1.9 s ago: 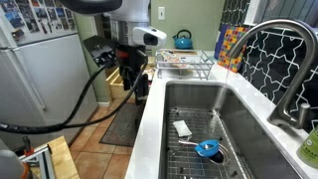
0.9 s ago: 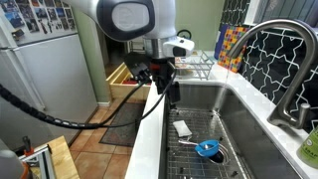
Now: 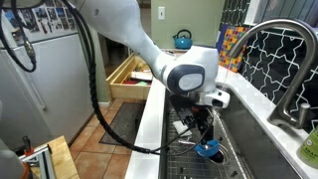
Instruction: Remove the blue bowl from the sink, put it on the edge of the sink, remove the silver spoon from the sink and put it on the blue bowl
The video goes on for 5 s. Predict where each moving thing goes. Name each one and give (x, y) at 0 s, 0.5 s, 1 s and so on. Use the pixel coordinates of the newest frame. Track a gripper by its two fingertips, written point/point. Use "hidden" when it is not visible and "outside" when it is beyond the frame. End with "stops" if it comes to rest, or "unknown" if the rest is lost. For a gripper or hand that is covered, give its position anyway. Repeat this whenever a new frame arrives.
blue bowl: (207, 148) (207, 148) (207, 148) (207, 148) (207, 148) (207, 148) (208, 149) (210, 154) (212, 160) hidden hidden
silver spoon: (196, 144) (196, 144) (196, 144) (196, 144) (196, 144) (196, 144) (196, 144) (198, 146) (200, 148) stops
gripper: (204, 144)/(193, 128) (204, 141)/(194, 127) (211, 156)/(200, 140) (222, 174)/(210, 156) (226, 177)/(214, 159) (225, 161)/(214, 145) (222, 164)/(212, 147) (227, 177)/(217, 160) outside/(214, 169) outside/(216, 175) outside/(220, 171)

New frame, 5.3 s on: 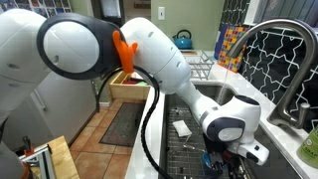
blue bowl: (215, 164) (220, 163) (223, 163) (223, 162) (222, 162) (217, 156) (210, 147) (203, 137) (190, 129) (175, 120) (160, 112)
silver spoon: (200, 151) (206, 152) (208, 153) (207, 153) (207, 154) (203, 154) (197, 154) (192, 154) stops
gripper: outside/(223, 169) outside/(228, 175) outside/(228, 169) (232, 177)/(225, 156) (229, 177)/(225, 163) (225, 173)/(224, 171) (217, 172)/(217, 170) (208, 157)/(208, 156) (186, 139)/(186, 137) (171, 127)/(170, 126) (162, 125)/(161, 123)

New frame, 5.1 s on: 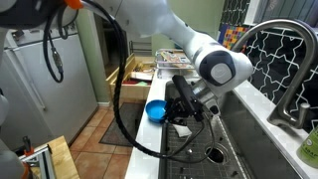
gripper: (161, 124)/(161, 123) (157, 123)/(155, 118) (159, 126)/(152, 111) (180, 125)/(171, 106) (184, 126)/(173, 107) (198, 135)/(182, 120) (199, 136)/(183, 121) (199, 145)/(182, 134) (196, 149)/(179, 140) (196, 151)/(180, 142) (193, 149)/(187, 146)

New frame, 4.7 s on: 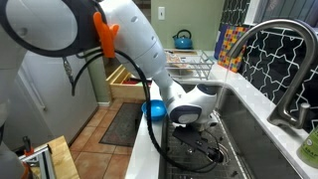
silver spoon: (190, 154) (190, 154) (190, 154) (190, 154) (189, 153) (188, 152) (188, 151) (188, 149) (188, 133) (182, 119) (169, 108)
gripper: (194, 150)/(182, 144) (193, 149)/(189, 147) (194, 150)/(190, 147) (193, 148)/(192, 148) (191, 148)/(190, 148) (192, 151)/(191, 150) (187, 150)/(186, 149) (189, 151)/(187, 151) (189, 139)/(188, 138) (185, 114)/(184, 114) (172, 106)/(170, 105)

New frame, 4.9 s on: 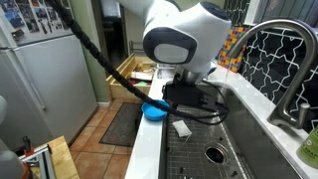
silver spoon: (173, 110) (158, 105) (153, 107) (153, 112) (152, 115) (153, 115) (154, 114) (155, 114) stops
gripper: (175, 107)/(174, 107) (158, 102)/(157, 101) (151, 104)/(150, 103) (154, 108)/(153, 108) (154, 111)/(152, 111) (154, 110)/(152, 110) (155, 107)/(154, 107) (156, 109)/(155, 109) (160, 110)/(153, 109) (165, 109)/(149, 106) (172, 100)/(149, 97)

